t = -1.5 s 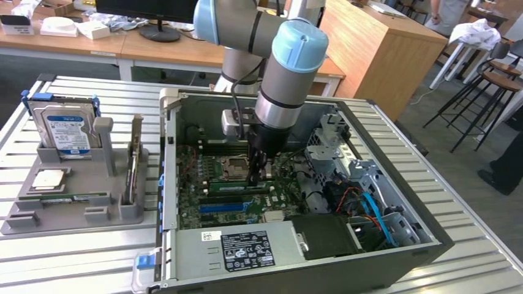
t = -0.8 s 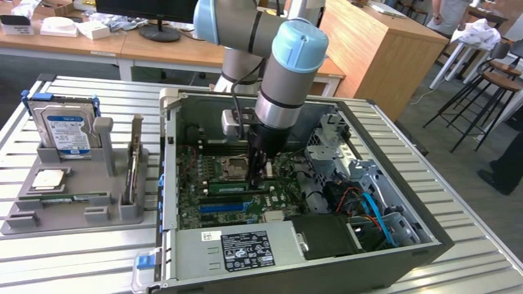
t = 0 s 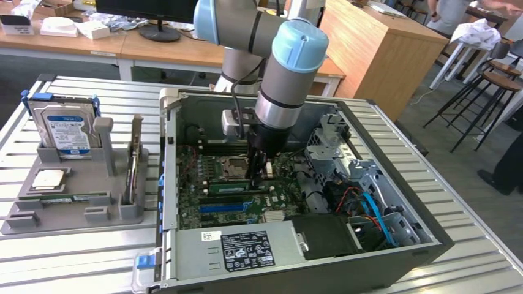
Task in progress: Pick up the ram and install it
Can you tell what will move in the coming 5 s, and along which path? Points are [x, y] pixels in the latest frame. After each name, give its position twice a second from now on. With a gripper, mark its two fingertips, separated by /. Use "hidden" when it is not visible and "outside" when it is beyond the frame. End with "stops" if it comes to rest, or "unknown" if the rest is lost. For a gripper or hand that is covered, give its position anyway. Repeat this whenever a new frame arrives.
gripper: [250, 181]/[252, 190] [251, 178]/[253, 188] [252, 174]/[254, 184] [253, 170]/[256, 180] [254, 165]/[257, 175] [256, 160]/[259, 170] [257, 154]/[260, 164] [259, 150]/[262, 159] [260, 146]/[263, 156] [261, 143]/[264, 152] [261, 139]/[265, 149]

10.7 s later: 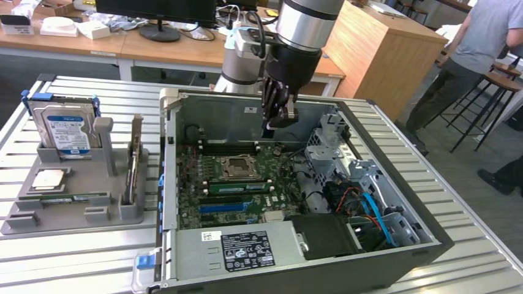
gripper: [266, 136]/[266, 136] [269, 136]/[269, 136] [273, 136]/[273, 136] [274, 136]/[274, 136] [274, 137]/[274, 137] [274, 138]/[274, 138] [273, 139]/[273, 139] [273, 141]/[273, 141] stops

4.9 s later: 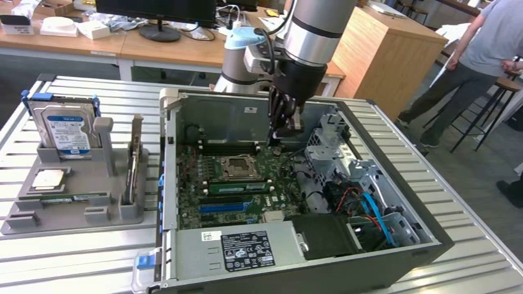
gripper: [272, 145]/[272, 145] [271, 146]/[271, 146] [271, 148]/[271, 148] [270, 151]/[270, 151] [269, 153]/[269, 153] [269, 155]/[269, 155] [268, 157]/[268, 157] [267, 159]/[267, 159] stops

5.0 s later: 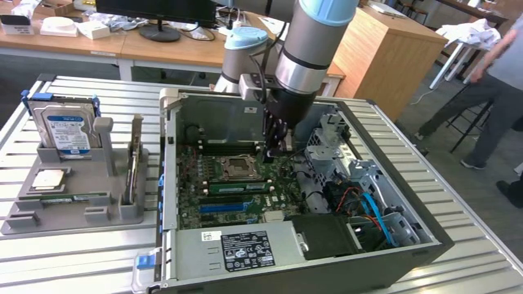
gripper: [266, 162]/[266, 162] [268, 163]/[268, 163] [271, 163]/[271, 163] [273, 163]/[273, 163] [273, 163]/[273, 163] [272, 165]/[272, 165] [272, 166]/[272, 166] [271, 168]/[271, 168] [271, 169]/[271, 169] stops

